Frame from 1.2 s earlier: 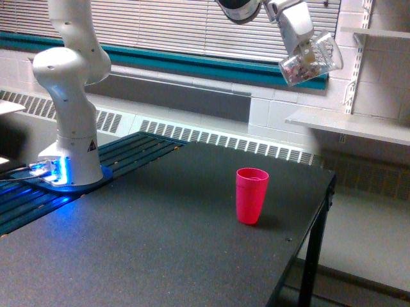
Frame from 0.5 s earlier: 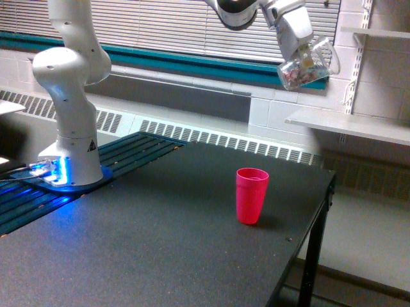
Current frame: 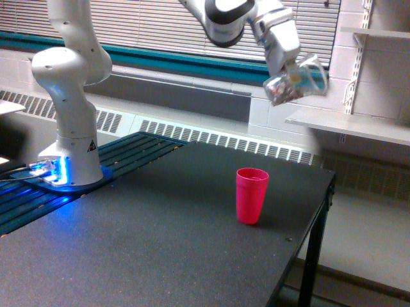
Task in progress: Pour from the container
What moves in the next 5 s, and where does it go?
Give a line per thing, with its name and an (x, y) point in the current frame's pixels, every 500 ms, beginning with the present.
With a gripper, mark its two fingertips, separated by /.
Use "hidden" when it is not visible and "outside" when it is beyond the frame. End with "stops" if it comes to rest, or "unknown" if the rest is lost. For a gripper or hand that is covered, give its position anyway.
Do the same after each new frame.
clear plastic cup: (297, 81) (280, 99) (263, 118) (246, 137) (234, 148) (227, 154) (225, 154) (226, 155) (229, 155) stops
gripper: (291, 83)/(291, 84) (272, 105)/(271, 106) (254, 122)/(253, 123) (244, 136)/(243, 137) (233, 148)/(232, 149) (224, 154)/(223, 154) (223, 154)/(222, 154) (223, 154)/(222, 154) (227, 154)/(226, 155) (229, 152)/(228, 153) (229, 151)/(228, 152)

